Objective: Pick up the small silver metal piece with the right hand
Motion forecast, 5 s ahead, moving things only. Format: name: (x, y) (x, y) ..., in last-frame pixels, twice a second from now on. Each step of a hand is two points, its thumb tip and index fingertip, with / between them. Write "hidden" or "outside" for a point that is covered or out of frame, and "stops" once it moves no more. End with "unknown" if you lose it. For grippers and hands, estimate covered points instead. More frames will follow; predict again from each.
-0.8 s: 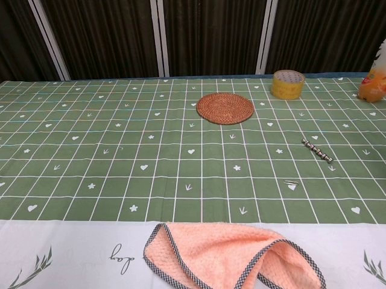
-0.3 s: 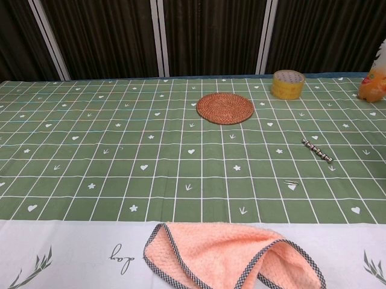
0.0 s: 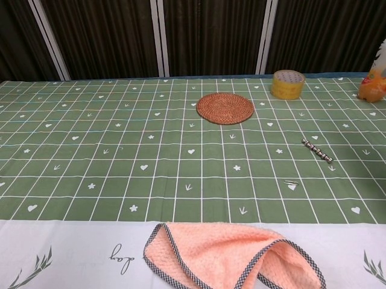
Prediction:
right robot hand: outside (330, 132)/(324, 105) (312, 142)/(311, 116) (302, 146)/(300, 123) (300, 130)/(295, 123) (308, 127)/(301, 128) (315, 132)/(310, 134) (314, 138)/(308, 141) (308, 144)/(303, 145) (304, 149)/(300, 144) (301, 150)/(299, 144)

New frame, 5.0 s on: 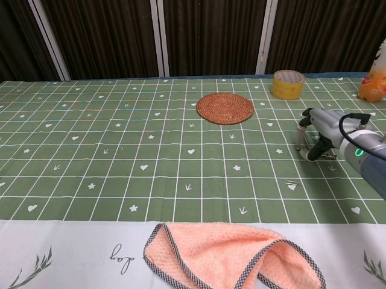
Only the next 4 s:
silver beaded metal rod: (317, 153) (316, 151) (313, 148) (304, 122) (311, 118) (302, 129) (291, 142) (288, 152) (288, 159)
right robot hand: (301, 150)/(299, 144) (299, 151)/(300, 147) (297, 147)/(297, 143) (292, 116)/(292, 111) (303, 106)/(305, 102) (297, 116)/(299, 112) (287, 130)/(289, 125) (283, 139)/(285, 135) (283, 146)/(285, 142)

